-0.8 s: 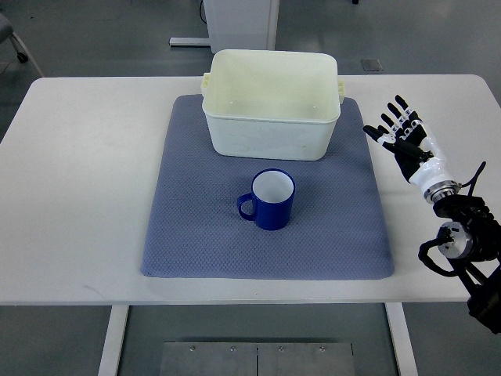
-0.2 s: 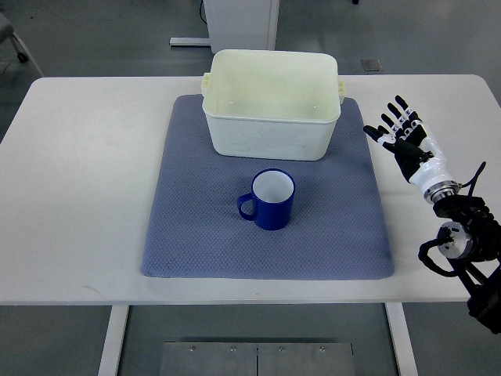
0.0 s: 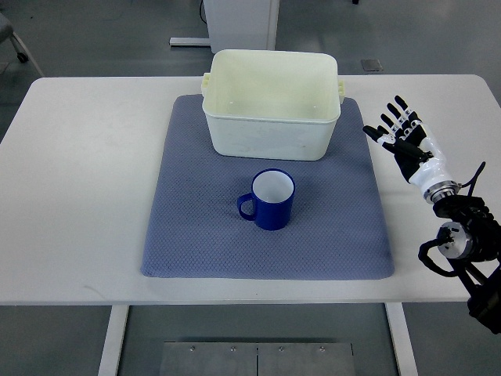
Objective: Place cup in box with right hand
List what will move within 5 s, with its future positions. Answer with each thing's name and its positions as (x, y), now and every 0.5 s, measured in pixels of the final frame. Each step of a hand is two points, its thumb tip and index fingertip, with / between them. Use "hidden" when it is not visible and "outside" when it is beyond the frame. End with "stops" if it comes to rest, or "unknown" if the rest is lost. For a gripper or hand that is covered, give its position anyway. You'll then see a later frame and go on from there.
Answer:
right robot hand: (364, 128)/(396, 97) (363, 127)/(396, 95) (357, 129)/(388, 95) (369, 116)/(402, 80) (368, 72)/(401, 21) (332, 88)/(350, 16) (297, 147)/(301, 64) (288, 175)/(291, 95) (273, 195)/(278, 120) (264, 203)/(274, 131) (259, 212)/(269, 143)

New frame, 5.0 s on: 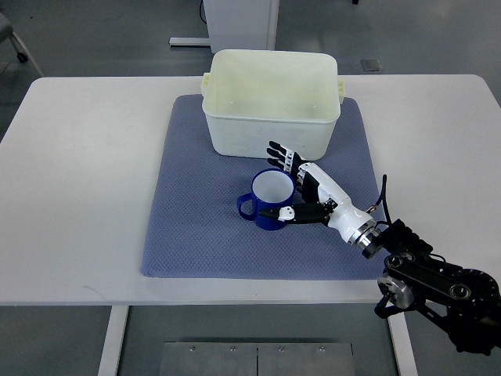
blue mug with white interior: (271, 200) (271, 200) (276, 195) (282, 191) (298, 151) (313, 112) (329, 73) (309, 72) (288, 71) (283, 94) (280, 122)
right robot hand: (259, 212)/(269, 143) (251, 218)/(262, 150) (258, 211)/(265, 156) (265, 204)/(267, 162) (279, 165)/(282, 120) (293, 126)/(296, 79) (307, 87)/(311, 38) (287, 83)/(297, 40) (267, 78)/(284, 42) (261, 85)/(285, 38) (258, 94)/(290, 32)

